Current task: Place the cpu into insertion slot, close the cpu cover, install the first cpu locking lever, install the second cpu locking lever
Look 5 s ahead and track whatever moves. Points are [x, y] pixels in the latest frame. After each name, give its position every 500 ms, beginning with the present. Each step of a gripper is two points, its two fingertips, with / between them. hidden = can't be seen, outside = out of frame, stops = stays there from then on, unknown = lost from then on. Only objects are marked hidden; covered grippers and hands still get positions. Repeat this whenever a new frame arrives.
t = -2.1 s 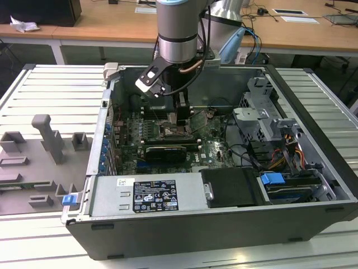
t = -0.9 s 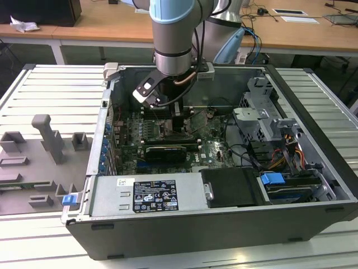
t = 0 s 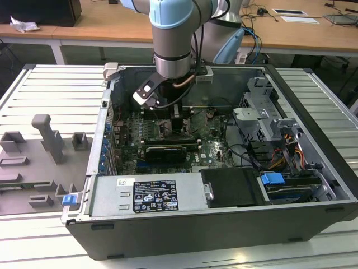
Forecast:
gripper: [176, 136]/[175, 124] [176, 137]/[175, 125] [176, 137]/[175, 125] [176, 137]/[175, 125] [176, 137]/[175, 123] [176, 137]/[175, 124] [176, 137]/[175, 124] [176, 134]/[175, 121] [176, 128]/[176, 127] stops

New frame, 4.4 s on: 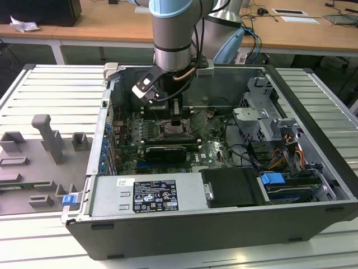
gripper: [176, 127]/[176, 127] [176, 127]/[176, 127] [176, 127]/[176, 126] [176, 125]/[176, 125] [176, 123]/[176, 123] [177, 123]/[177, 123] [177, 117]/[177, 117] [183, 117]/[183, 116] [185, 117]/[185, 116] [187, 116]/[187, 116] [189, 116]/[189, 116]

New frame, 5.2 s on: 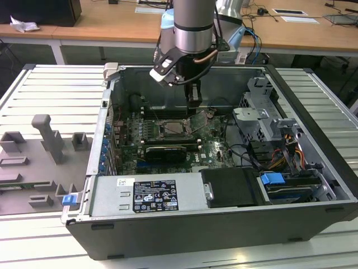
gripper: [191, 116]/[191, 116] [193, 116]/[193, 116] [196, 116]/[196, 116] [199, 116]/[199, 116] [201, 116]/[201, 116] [203, 116]/[203, 116] [205, 116]/[205, 116] [207, 116]/[207, 116] [209, 116]/[208, 116] [210, 116]/[210, 116] [212, 116]/[212, 116]

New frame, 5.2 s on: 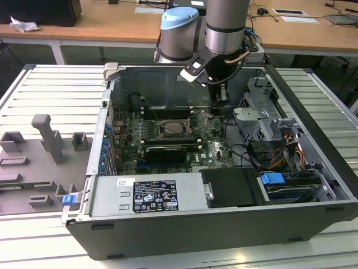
gripper: [213, 116]/[213, 116] [214, 117]/[214, 117] [214, 120]/[214, 120] [212, 121]/[212, 121] [211, 120]/[211, 120] [208, 120]/[208, 120] [206, 120]/[206, 120] [205, 120]/[205, 120] [203, 120]/[203, 120] stops

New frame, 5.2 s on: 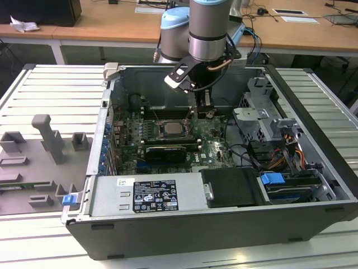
metal CPU socket cover: [191, 119] [190, 119] [189, 118] [189, 118] [188, 118] [188, 118] [187, 118] [186, 118] [177, 124] [174, 127] [174, 127]
gripper: [201, 120]/[201, 120] [199, 120]/[199, 120] [198, 120]/[198, 120] [197, 120]/[197, 120] [196, 120]/[196, 120] [195, 120]/[195, 120] [194, 120]/[194, 120] [193, 120]/[193, 120] [192, 120]/[192, 120] stops

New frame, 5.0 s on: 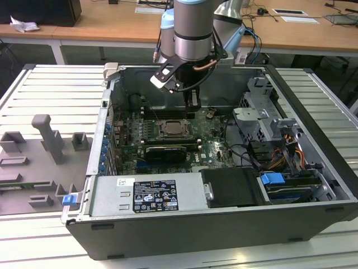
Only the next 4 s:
gripper: [190, 120]/[190, 120] [187, 121]/[187, 121] [183, 123]/[183, 122] [179, 123]/[179, 123] [174, 124]/[174, 124] stops

